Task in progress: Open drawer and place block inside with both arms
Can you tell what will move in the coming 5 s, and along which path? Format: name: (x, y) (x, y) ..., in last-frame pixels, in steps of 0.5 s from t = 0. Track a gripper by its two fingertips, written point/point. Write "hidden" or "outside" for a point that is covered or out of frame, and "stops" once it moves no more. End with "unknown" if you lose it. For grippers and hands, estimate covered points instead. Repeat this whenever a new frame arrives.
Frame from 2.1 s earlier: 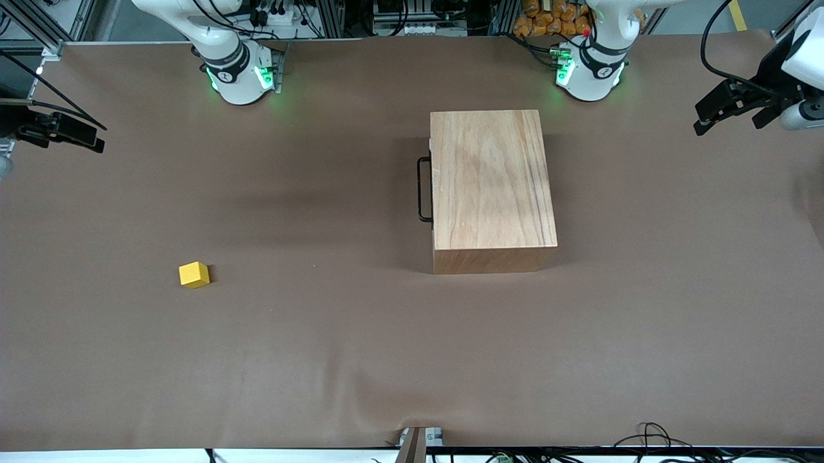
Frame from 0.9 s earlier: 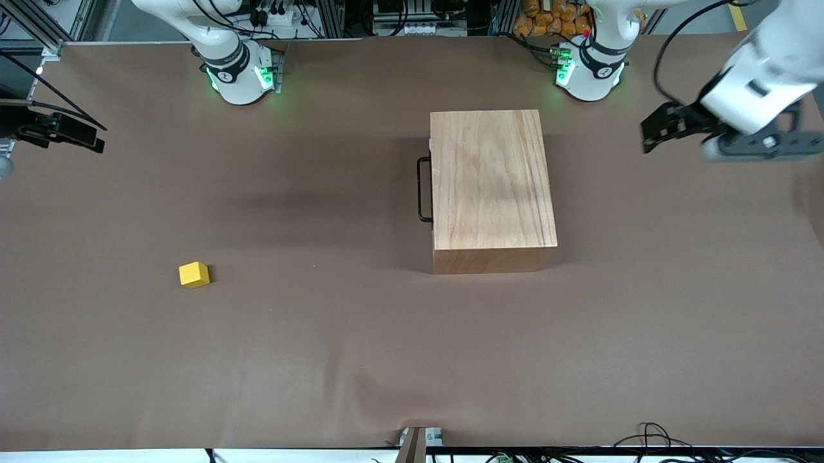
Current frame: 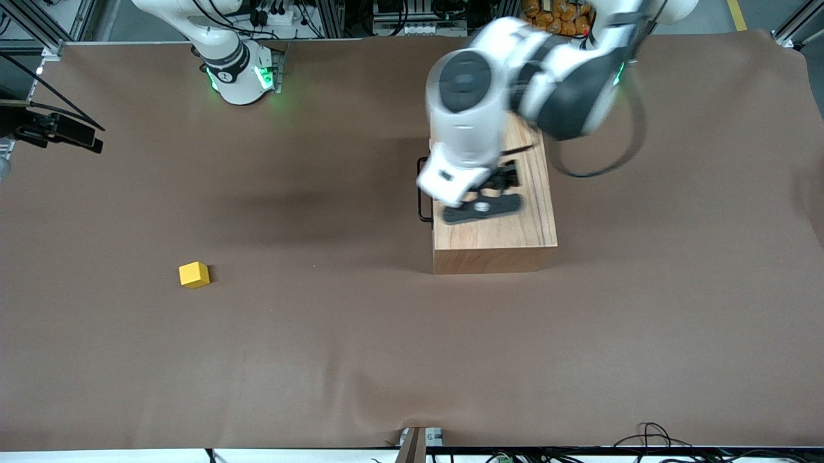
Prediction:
wooden drawer with black handle: (482, 192) (482, 192) (482, 192) (482, 192) (482, 192) (481, 192) (475, 192) (465, 192) (453, 192) (444, 192) (434, 193)
robot's left gripper: (451, 200)/(497, 192) (395, 193)/(433, 183) (384, 195)/(419, 184) (391, 195)/(424, 185) (390, 197)/(423, 189) (387, 199)/(420, 191) (378, 199)/(412, 192) (364, 198)/(398, 194) (352, 200)/(387, 198) (345, 200)/(380, 199) (324, 197)/(360, 198)
robot's right gripper: (49, 143)/(99, 147) (48, 143)/(98, 148) (49, 143)/(99, 148) (48, 143)/(98, 148) (44, 143)/(94, 149) (45, 145)/(94, 150) (45, 145)/(94, 151) (46, 154)/(94, 160) (62, 201)/(108, 206) (95, 228)/(136, 235) (133, 240)/(171, 245)

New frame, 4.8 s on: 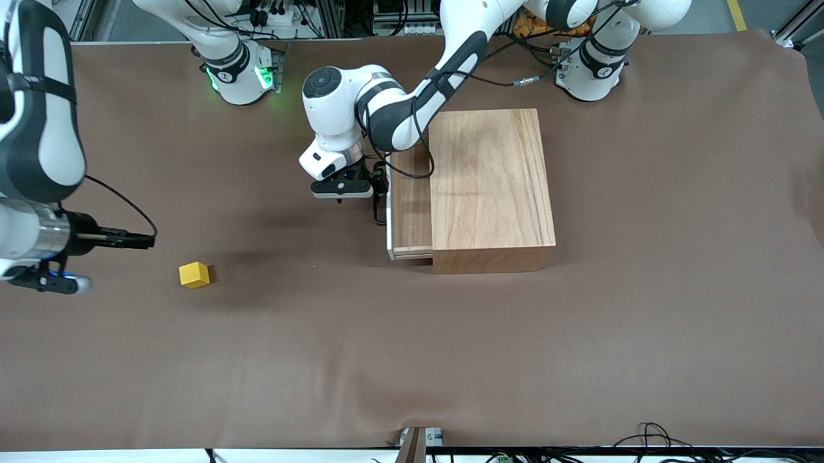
yellow block: (194, 274) (194, 274) (194, 274) (194, 274) (194, 274) (194, 274) (198, 278) (210, 278) (265, 258) (315, 238) (359, 218)
wooden drawer with black handle: (440, 193) (428, 193) (417, 193) stops
robot's left gripper: (340, 200)/(375, 199) (321, 197)/(357, 199) (305, 193)/(342, 196) (325, 177)/(365, 176) (434, 178)/(480, 160) (577, 192)/(632, 173) (697, 184)/(755, 169) (697, 175)/(749, 167) (708, 162)/(762, 157) (730, 152)/(787, 147) (732, 149)/(789, 144)
robot's right gripper: (112, 235)/(151, 241) (147, 244)/(184, 248) (197, 262)/(234, 262) (170, 284)/(203, 275) (172, 281)/(203, 268) (176, 273)/(205, 261) (186, 270)/(204, 263) (191, 277)/(209, 268) (247, 253)/(265, 244) (310, 223)/(331, 214) (361, 196)/(385, 191)

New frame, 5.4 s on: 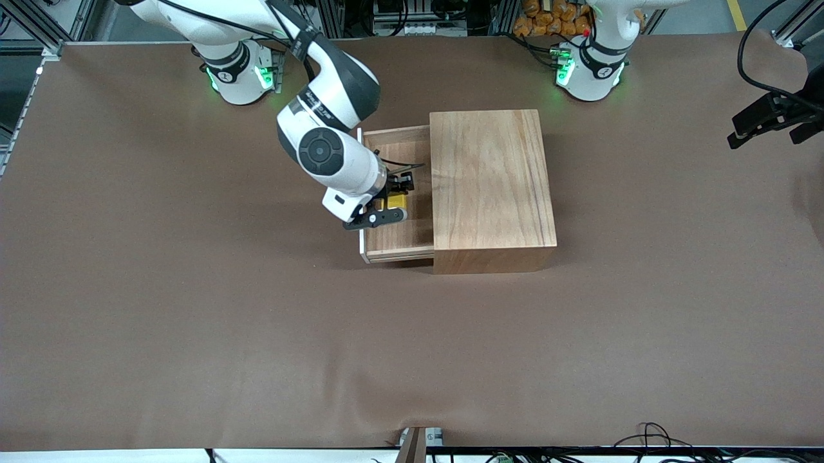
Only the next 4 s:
robot's left gripper: (733, 144)/(791, 139) (734, 142)/(791, 137) (724, 140)/(782, 136) (720, 143)/(778, 139) (719, 143)/(777, 139) (710, 136)/(768, 133) (688, 131)/(746, 131) (694, 128)/(752, 127) (702, 130)/(761, 129)
robot's right gripper: (382, 195)/(404, 190) (385, 188)/(414, 185) (346, 201)/(383, 198) (244, 224)/(284, 217) (151, 213)/(195, 203) (47, 182)/(92, 170) (33, 152)/(80, 147) (35, 147)/(87, 148) (29, 147)/(80, 149)

